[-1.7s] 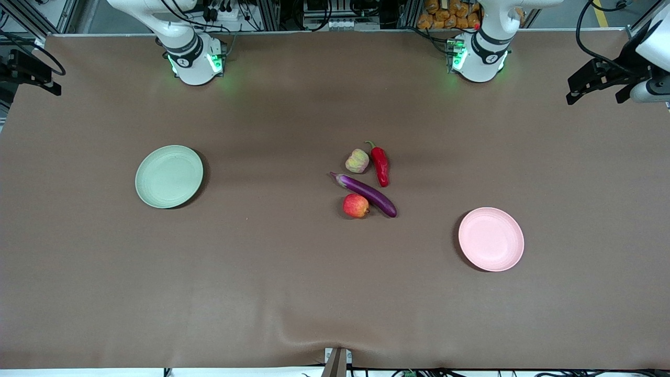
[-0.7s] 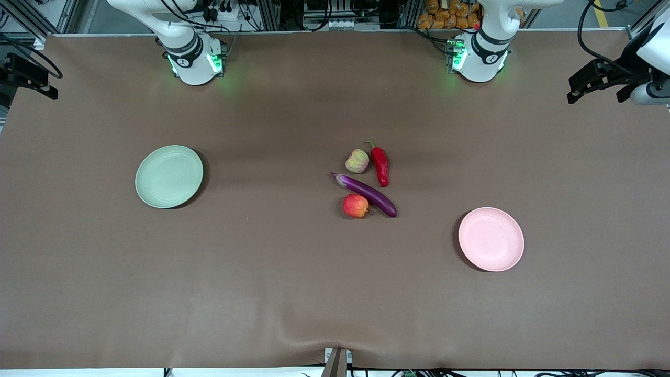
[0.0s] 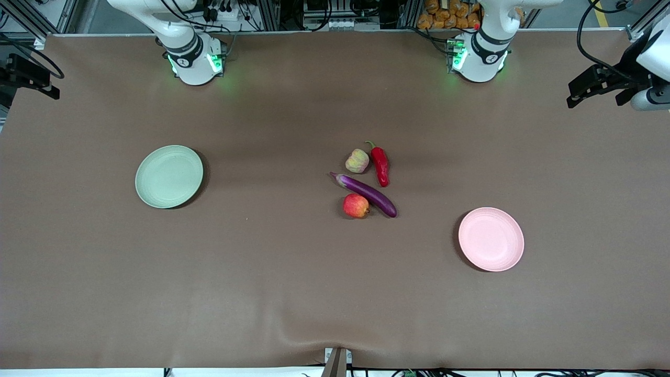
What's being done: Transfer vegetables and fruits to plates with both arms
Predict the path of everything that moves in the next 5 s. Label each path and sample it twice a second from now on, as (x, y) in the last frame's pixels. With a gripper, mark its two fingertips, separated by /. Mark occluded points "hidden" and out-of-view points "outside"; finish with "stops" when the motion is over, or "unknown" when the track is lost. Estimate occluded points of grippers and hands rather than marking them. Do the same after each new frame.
red chili pepper: (380, 164) (380, 164) (380, 164) (380, 164) (380, 164) (380, 164) (380, 165) (388, 168) (437, 184) (491, 211) (509, 229)
robot's left gripper: (569, 106)/(614, 103) (562, 113)/(606, 110) (543, 121)/(585, 120) (470, 145)/(506, 144) (409, 159)/(439, 154) (382, 170)/(407, 162) (373, 172)/(392, 166) (380, 172)/(388, 170) (438, 191)/(446, 187) (492, 218)/(500, 215) (510, 238)/(517, 235)
robot's right gripper: (13, 101)/(58, 95) (13, 101)/(57, 95) (15, 101)/(58, 95) (17, 102)/(60, 96) (17, 102)/(60, 96) (17, 100)/(60, 94) (15, 101)/(57, 96) (16, 102)/(57, 97) (39, 127)/(77, 123) (71, 148)/(104, 144) (151, 138)/(182, 139)

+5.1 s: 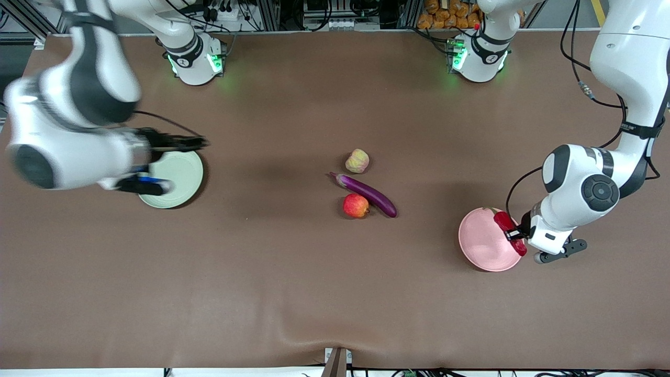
red pomegranate: (356, 205) (356, 205) (356, 205) (356, 205) (356, 205) (357, 205) (322, 192) (285, 178) (211, 164) (161, 164) (149, 166)
robot's left gripper: (509, 239)/(517, 236) (504, 238)/(512, 235) (499, 241)/(519, 234) (481, 236)/(508, 225) (457, 230)/(483, 218) (422, 219)/(446, 204) (407, 212)/(429, 196) (386, 202)/(406, 184) (369, 199)/(387, 180) (367, 195)/(380, 182) (365, 212)/(372, 203)
robot's right gripper: (171, 136)/(203, 139) (270, 142)/(296, 159) (315, 174)/(331, 196) (336, 185)/(350, 206) (338, 194)/(351, 214) (347, 197)/(357, 217) (346, 196)/(356, 214) (283, 177)/(299, 195) (189, 161)/(212, 172) (135, 170)/(159, 172) (139, 169)/(160, 169)

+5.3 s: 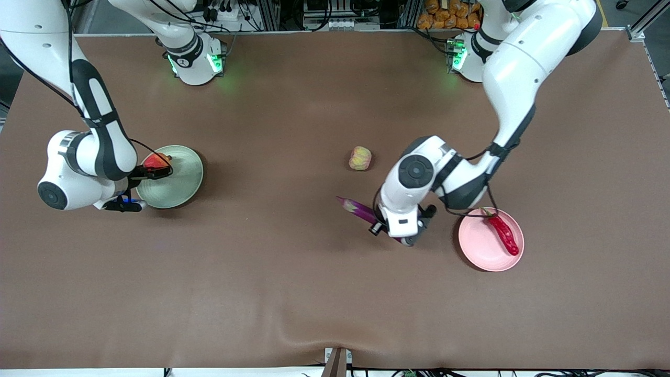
purple eggplant: (374, 218) (439, 238) (475, 241) (485, 235) (489, 228) stops
pale yellow-green peach: (360, 158) (360, 158) (360, 158) (360, 158) (360, 158) (360, 158) (360, 158) (358, 160) (323, 156) (266, 146) (220, 147)
robot's left gripper: (377, 229)/(384, 220) (439, 248)/(448, 242) (477, 251)/(488, 248) (475, 238)/(486, 235) (484, 236)/(497, 232) (482, 240)/(508, 233) (517, 244)/(553, 238) (551, 193)/(594, 184) (584, 156)/(628, 148) (576, 134)/(619, 125) (571, 123)/(614, 115)
robot's right gripper: (143, 167)/(167, 168) (171, 158)/(193, 165) (243, 157)/(265, 171) (305, 135)/(328, 153) (333, 155)/(353, 171) (344, 159)/(364, 174) (346, 159)/(366, 174) (350, 161)/(363, 170) (318, 162)/(332, 172) (253, 149)/(271, 158) (211, 150)/(230, 158)

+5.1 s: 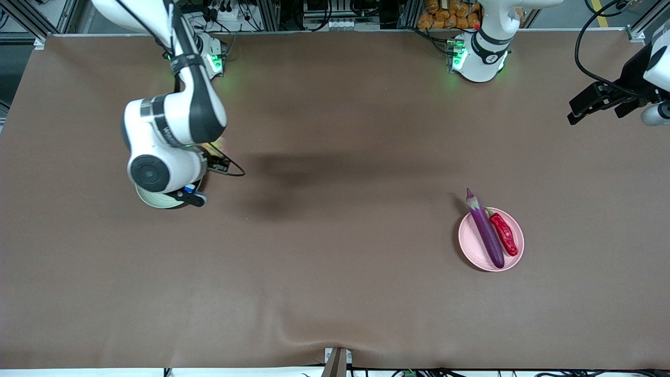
pale yellow-green peach: (211, 148) (194, 161) (183, 174) (173, 186) (171, 193) stops
robot's left gripper: (570, 122)/(614, 115) (567, 122)/(611, 117) (559, 124)/(603, 119) (547, 127)/(590, 124) stops
robot's right gripper: (204, 152)/(223, 159) (182, 166)/(201, 172) (165, 182)/(183, 185) (157, 182)/(180, 186) (141, 181)/(171, 185) (103, 173)/(139, 173) (62, 136)/(102, 134) (64, 96)/(103, 94) (44, 108)/(88, 109) (34, 103)/(77, 105) (32, 102)/(75, 104)

